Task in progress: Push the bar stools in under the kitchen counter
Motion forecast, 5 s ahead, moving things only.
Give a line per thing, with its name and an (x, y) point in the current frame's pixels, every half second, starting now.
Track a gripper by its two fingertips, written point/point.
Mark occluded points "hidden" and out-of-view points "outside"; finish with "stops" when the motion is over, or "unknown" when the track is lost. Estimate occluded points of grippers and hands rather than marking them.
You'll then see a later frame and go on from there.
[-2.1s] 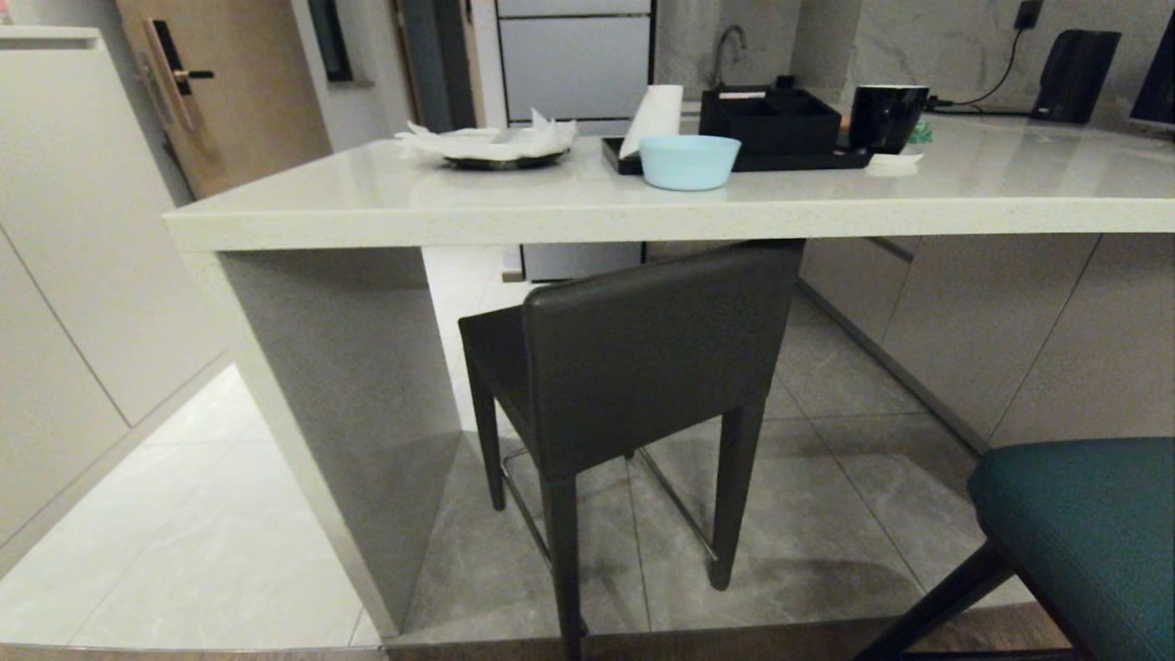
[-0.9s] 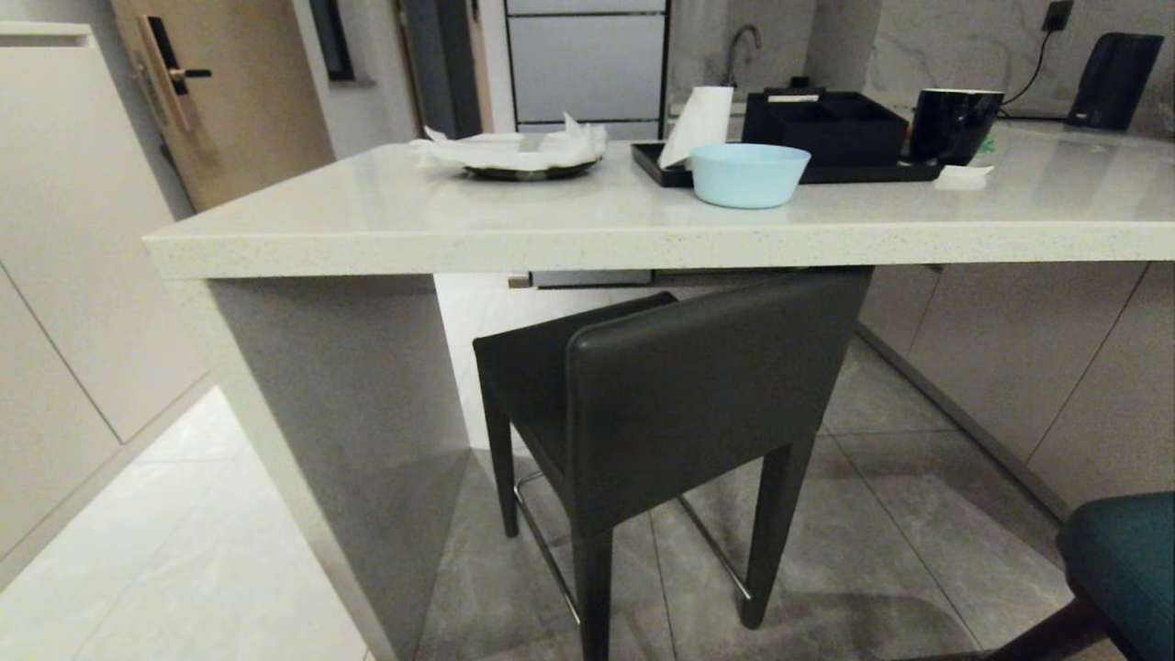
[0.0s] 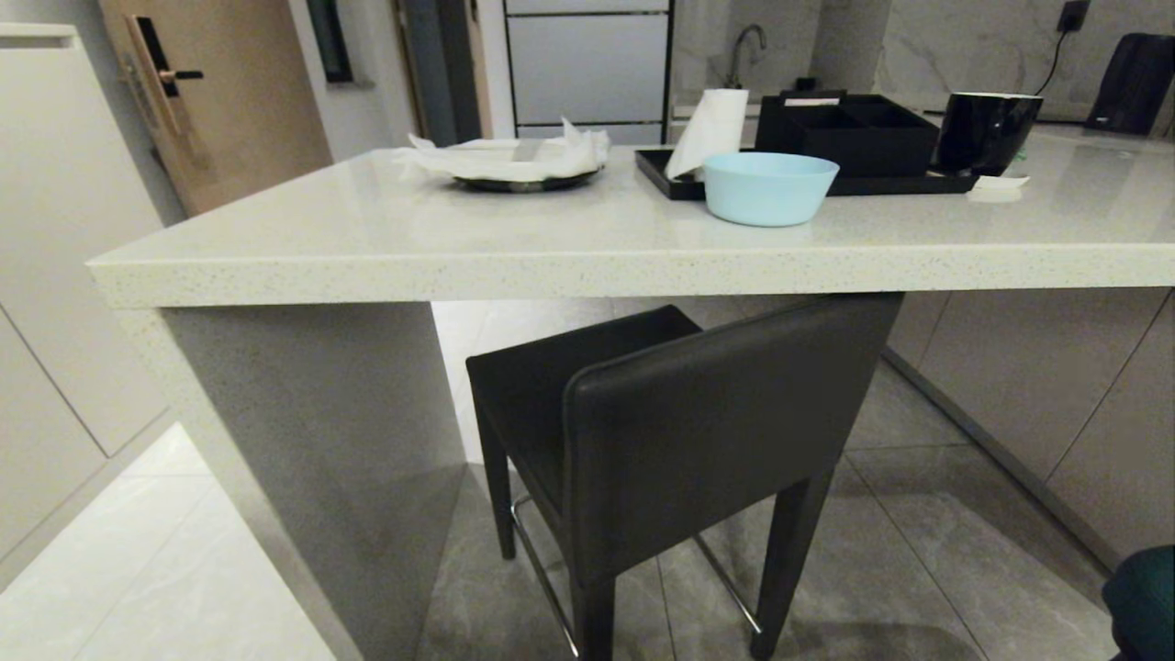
dark gray leather bar stool: (687, 459) (687, 459) (687, 459) (687, 459) (687, 459) (687, 459) (686, 457) (672, 451) (646, 450) (646, 457) (640, 459)
robot's left gripper: outside (138, 421)/(143, 420) (350, 405)/(354, 405) (439, 412)/(442, 412) (501, 446)/(504, 446) (533, 473)/(536, 473) (532, 480)/(535, 480) (542, 483)/(545, 482) (522, 472)/(525, 472) (460, 457)/(463, 456) (449, 444)/(452, 443)
robot's right gripper: outside (1094, 433)/(1096, 433) (1005, 354)/(1006, 353) (932, 324)/(933, 324) (897, 293)/(898, 293) (858, 303)/(859, 303) (843, 311)/(843, 311) (817, 297)/(818, 297) (786, 322)/(787, 322) (811, 327)/(812, 327) (824, 330)/(825, 330)

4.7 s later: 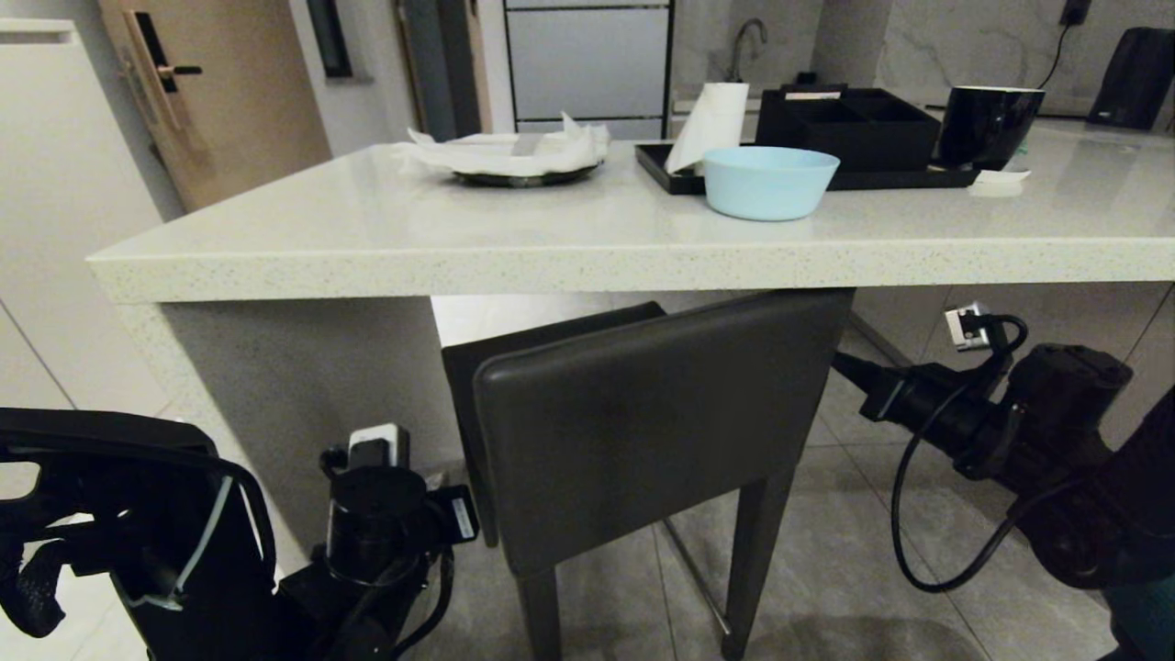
dark gray leather bar stool: (646, 459) (637, 459) (639, 458) (642, 457) (641, 457) (636, 448) (630, 445) (630, 444) (625, 446) (620, 448) (606, 454)
robot's left gripper: (450, 452)/(452, 451) (449, 437)/(452, 437) (452, 415)/(454, 414) (431, 436)/(434, 435) (425, 449)/(428, 448) (435, 452)/(438, 451) (434, 453)/(437, 452) (438, 444)/(441, 444) (430, 443)/(433, 442) (427, 426)/(429, 426) (423, 410)/(425, 410)
robot's right gripper: (822, 324)/(823, 324) (820, 326)/(820, 326) (798, 355)/(799, 354) (830, 357)/(831, 357) (877, 350)/(878, 350) (812, 322)/(812, 322) (806, 356)/(806, 356) (834, 333)/(834, 333) (781, 313)/(782, 313) (760, 336)/(761, 336) (753, 372)/(754, 372)

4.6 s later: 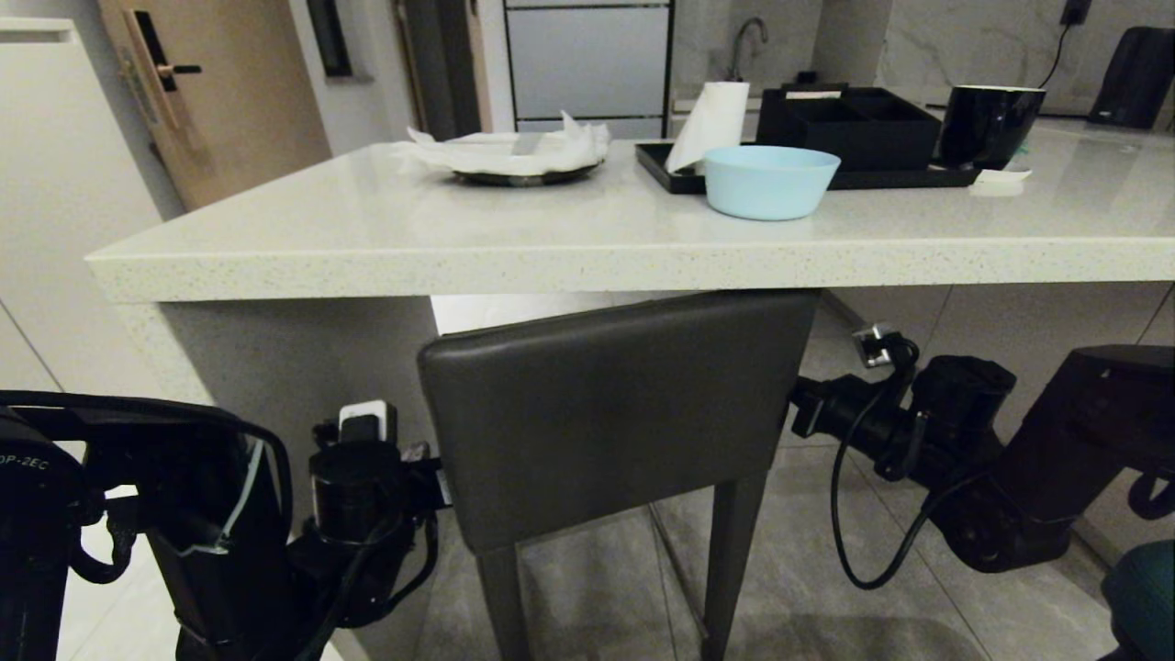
dark gray leather bar stool: (619, 448) (603, 456) (587, 463) (572, 471) (571, 484) (589, 480) stops
robot's left gripper: (427, 424)/(429, 423) (422, 410)/(424, 409) (425, 401)/(427, 400) (412, 406)/(414, 406) (401, 417)/(404, 416) (424, 394)/(426, 394) (397, 391)/(400, 390) (367, 398)/(370, 397) (331, 423)/(334, 422) (336, 433)/(339, 433) (300, 417)/(331, 419)
robot's right gripper: (759, 342)/(760, 341) (746, 378)/(747, 378) (751, 395)/(752, 395) (742, 391)/(743, 390) (758, 396)/(759, 395) (770, 408)/(770, 407) (768, 412)/(769, 412) (773, 408)/(774, 408) (801, 396)/(802, 395) (839, 409)/(840, 409) (853, 409)/(873, 393)

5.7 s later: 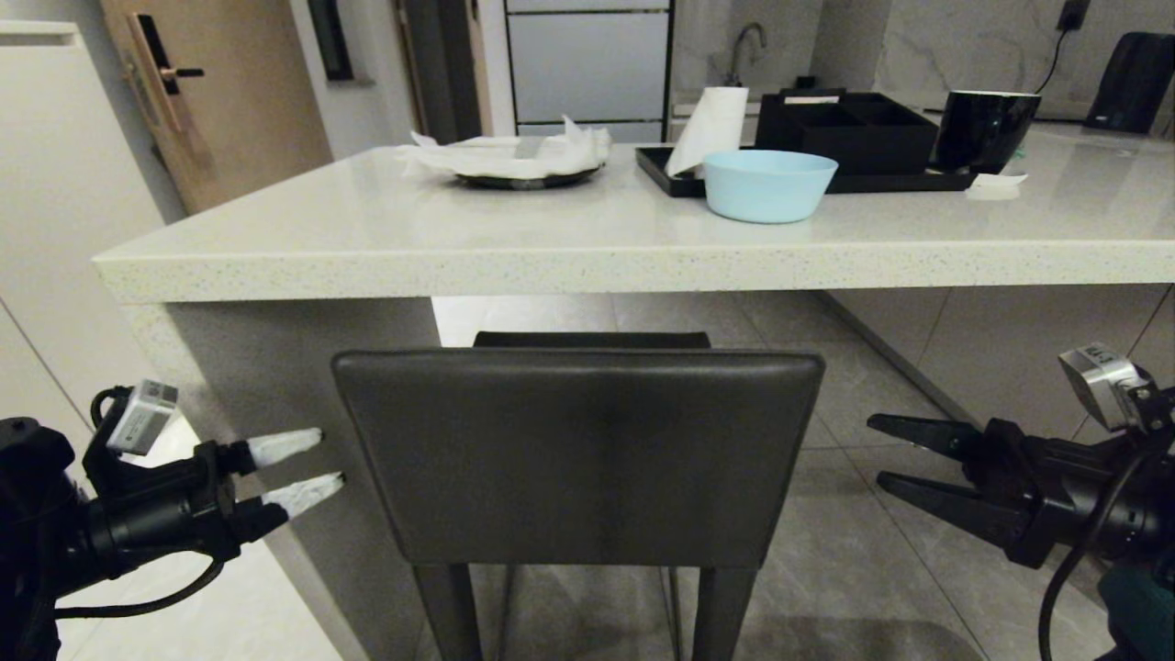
robot's left gripper: (332, 399)/(359, 437) (360, 381)/(382, 430) (373, 396)/(394, 450) (411, 377)/(448, 426) (415, 388)/(460, 431) (423, 396)/(478, 435) (430, 399)/(486, 439) (431, 397)/(487, 439) (426, 404)/(483, 446) (425, 402)/(486, 442) (435, 403)/(497, 448)
robot's right gripper: (884, 446)/(875, 385) (826, 455)/(813, 382) (756, 461)/(752, 388) (717, 440)/(734, 380) (697, 442)/(726, 386) (694, 446)/(725, 389) (694, 447)/(725, 390) (693, 449)/(723, 390) (693, 452)/(723, 393) (697, 452)/(729, 394) (713, 443)/(746, 392)

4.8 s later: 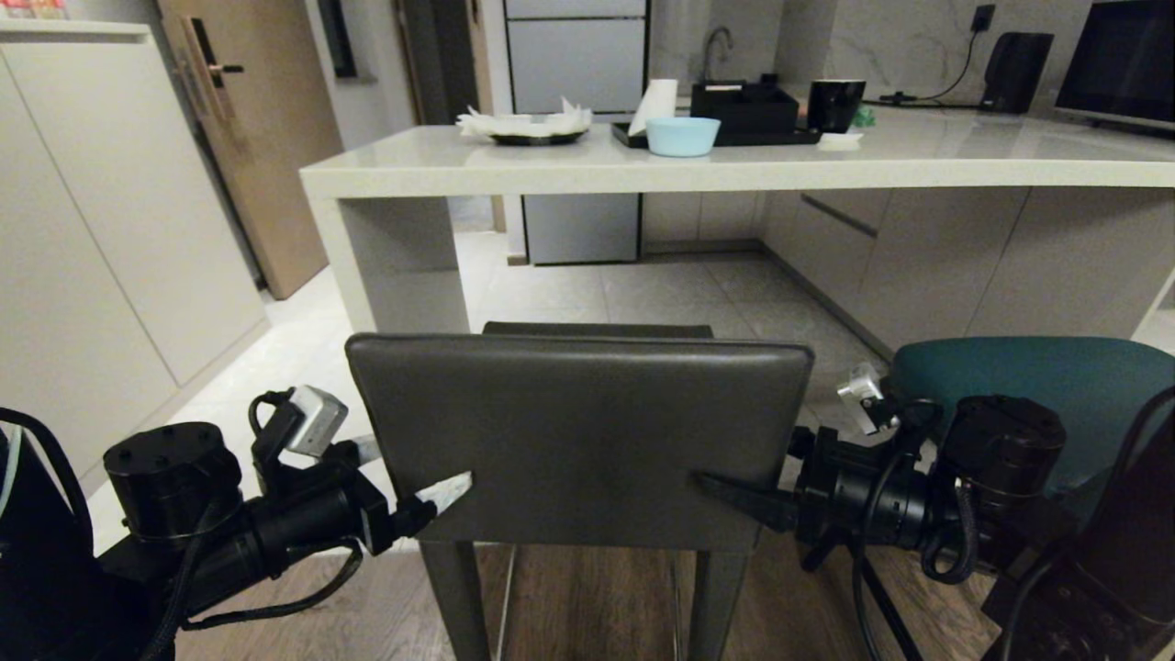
dark gray leather bar stool: (582, 468) (608, 477) stops
robot's left gripper: (427, 403)/(489, 444) (455, 407)/(516, 460) (396, 399)/(460, 436) (346, 426)/(415, 456) (295, 432)/(370, 452) (140, 378)/(256, 357) (28, 346)/(166, 314) outside/(16, 484) outside outside outside
robot's right gripper: (704, 450)/(735, 394) (719, 437)/(753, 389) (725, 429)/(765, 384) (781, 413)/(817, 372) (880, 437)/(911, 396) (987, 315)/(1091, 317) (1133, 277)/outside outside outside outside outside

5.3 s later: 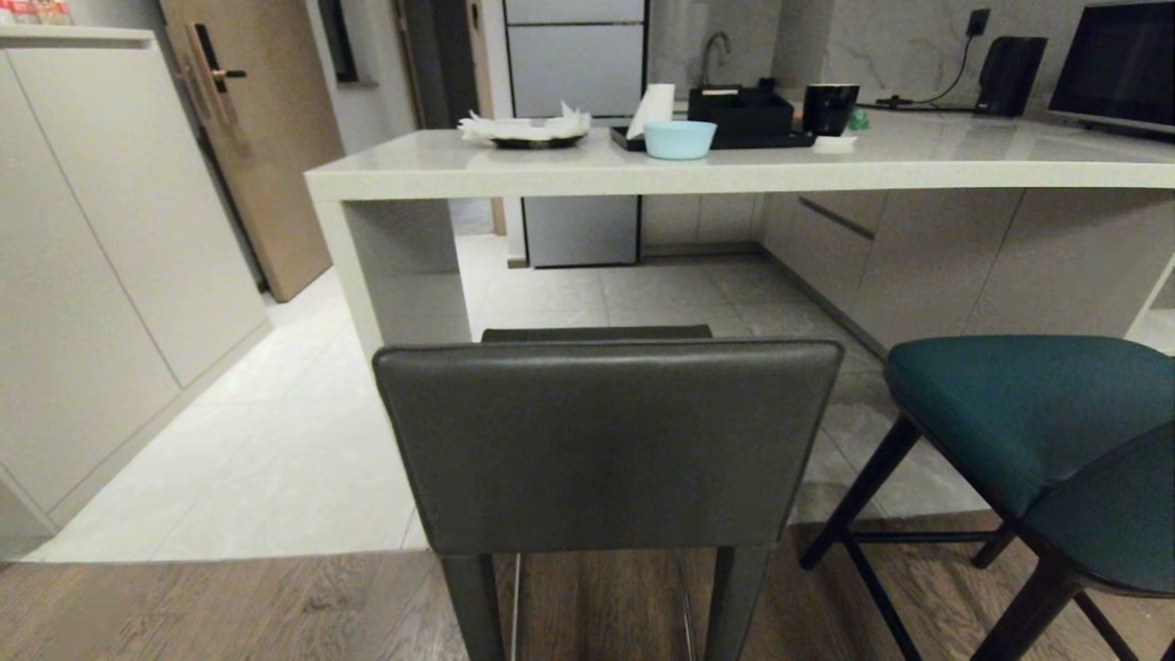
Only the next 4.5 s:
dark gray leather bar stool: (608, 476) (608, 476) (608, 476) (608, 476) (608, 476) (608, 476) (608, 476) (606, 464) (602, 442) (574, 437)

